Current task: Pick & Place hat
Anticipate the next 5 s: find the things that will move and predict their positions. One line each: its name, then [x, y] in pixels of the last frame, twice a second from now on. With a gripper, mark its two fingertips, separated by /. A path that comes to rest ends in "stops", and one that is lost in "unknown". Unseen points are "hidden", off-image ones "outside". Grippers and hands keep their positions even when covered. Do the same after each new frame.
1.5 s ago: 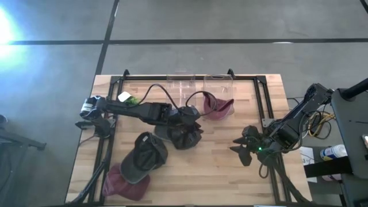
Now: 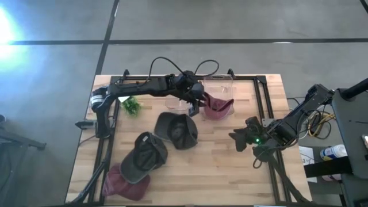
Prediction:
robot's left gripper: [205, 100]/[206, 105] [206, 98]/[207, 103] [206, 106]/[208, 110] [207, 113]/[209, 117] [208, 113]/[209, 117] [208, 114]/[210, 118] [208, 115]/[210, 119] [208, 118]/[210, 122] [202, 129]/[204, 134] [207, 139]/[209, 144] [191, 155]/[193, 160]
robot's right gripper: [229, 134]/[234, 131] [226, 139]/[229, 135] [225, 139]/[229, 135] [225, 141]/[228, 137] [225, 142]/[229, 137] [225, 142]/[229, 137] [225, 142]/[229, 137] [225, 141]/[229, 137] [225, 147]/[228, 142] [222, 144]/[225, 138] [221, 153]/[224, 146]

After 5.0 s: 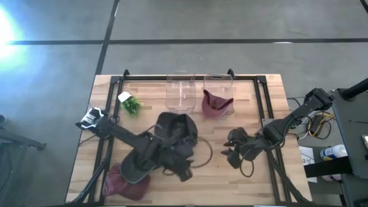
maroon baseball cap: [127, 182] [127, 182] [127, 182] [127, 182] [130, 183] [139, 186] [149, 189] [172, 181] [195, 163] [197, 158] [197, 158]
dark gray baseball cap: [144, 157] [144, 157] [144, 157] [144, 157] [146, 157] [150, 158] [155, 159] [166, 147] [179, 129] stops
robot's left gripper: [191, 155]/[193, 160] [162, 166]/[163, 173] [136, 185]/[138, 191] [112, 198]/[115, 203] [123, 195]/[125, 200] [140, 198]/[141, 203] [143, 206]/outside [146, 190]/[148, 196] [156, 178]/[158, 184] [175, 158]/[178, 163] [160, 143]/[164, 148]
robot's right gripper: [221, 153]/[224, 146] [211, 167]/[213, 160] [201, 175]/[204, 168] [182, 195]/[185, 190] [161, 193]/[166, 189] [155, 193]/[160, 190] [158, 196]/[159, 196] [192, 180]/[192, 179] [222, 171]/[222, 171] [220, 158]/[220, 158] [221, 156]/[221, 156]

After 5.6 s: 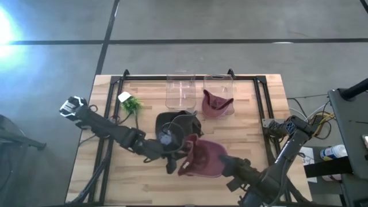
maroon baseball cap: [201, 158] [194, 158] [191, 160] [189, 163] [186, 162] [183, 161] [181, 160] [180, 160] [174, 159] [169, 156] [165, 153]
robot's left gripper: [187, 148]/[188, 154] [195, 160]/[195, 166] [194, 164]/[193, 170] [188, 160]/[188, 167] [185, 159]/[186, 165] [182, 159]/[183, 165] [181, 155]/[183, 163] [176, 152]/[178, 161] [171, 150]/[173, 160] [157, 148]/[159, 157] [158, 145]/[160, 155]
robot's right gripper: [219, 154]/[219, 154] [207, 150]/[207, 150] [202, 158]/[202, 158] [202, 159]/[202, 158] [202, 157]/[202, 157] [196, 155]/[196, 155] [195, 156]/[194, 155] [193, 154]/[193, 154] [189, 156]/[189, 155] [185, 153]/[185, 153] [178, 150]/[178, 149]

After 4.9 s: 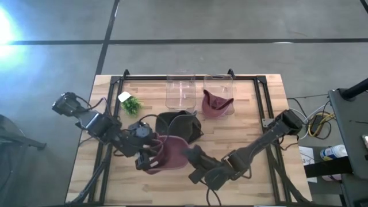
maroon baseball cap: [164, 154] [165, 147] [166, 139] [171, 117] [188, 89] [211, 82] [229, 80] [228, 75] [225, 81] [222, 87] [215, 93]
robot's left gripper: [156, 144]/[158, 154] [161, 142]/[163, 152] [159, 140]/[161, 150] [148, 121]/[152, 130] [148, 123]/[152, 133] [147, 125]/[151, 134] [147, 123]/[152, 132] stops
robot's right gripper: [181, 150]/[181, 149] [176, 151]/[176, 151] [175, 149]/[174, 149] [184, 125]/[184, 124] [201, 90]/[201, 89] [219, 79]/[219, 79] [233, 90]/[233, 90] [230, 88]/[230, 87] [228, 90]/[228, 90] [221, 93]/[221, 93] [213, 104]/[213, 104]

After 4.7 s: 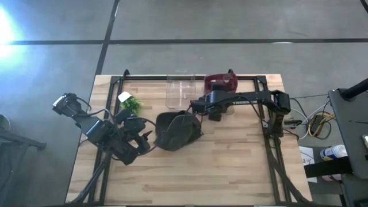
maroon baseball cap: [220, 90] [212, 95] [210, 101] [211, 104] [211, 105] [211, 107] [211, 108] [211, 110] [211, 113] [211, 114] [210, 116]
folded maroon cap: [214, 105] [211, 107] [210, 111] [209, 113] [210, 114] [210, 114] [210, 115] stops
clear plastic bin: [218, 97] [213, 100] [212, 105] [212, 107] [212, 107] stops
robot's left gripper: [147, 121]/[152, 130] [147, 121]/[152, 130] [147, 119]/[153, 127] [153, 111]/[159, 120] [188, 111]/[190, 120] [209, 105]/[212, 112] [211, 112]/[215, 119] [212, 113]/[215, 120] [207, 116]/[210, 124] [194, 97]/[199, 105] [190, 100]/[195, 107]
robot's right gripper: [216, 99]/[216, 99] [211, 106]/[211, 106] [212, 116]/[211, 114] [222, 120]/[221, 113] [224, 94]/[227, 89] [224, 86]/[226, 81] [216, 92]/[217, 89] [211, 107]/[211, 106] [209, 117]/[209, 117] [209, 123]/[209, 123] [210, 122]/[210, 121]

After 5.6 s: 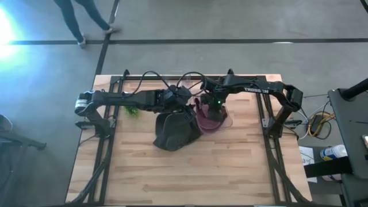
maroon baseball cap: [210, 116] [210, 116] [210, 116] [210, 116] [210, 115] [211, 109] [212, 103] stops
folded maroon cap: [210, 117] [210, 117] [210, 117] [210, 117] [210, 117] [211, 112] [212, 106] stops
robot's left gripper: [190, 97]/[195, 104] [184, 94]/[189, 101] [185, 107]/[188, 115] [180, 118]/[182, 126] [175, 125]/[176, 134] [165, 125]/[167, 134] [159, 121]/[162, 129] [161, 121]/[164, 130] [162, 114]/[164, 122] [166, 103]/[168, 112] [170, 95]/[172, 103]
robot's right gripper: [208, 120]/[208, 115] [210, 110]/[210, 101] [207, 128]/[207, 120] [211, 135]/[208, 127] [206, 153]/[204, 145] [198, 135]/[199, 127] [195, 128]/[196, 120] [198, 142]/[199, 133] [194, 139]/[195, 130] [185, 131]/[187, 122] [183, 130]/[184, 122]

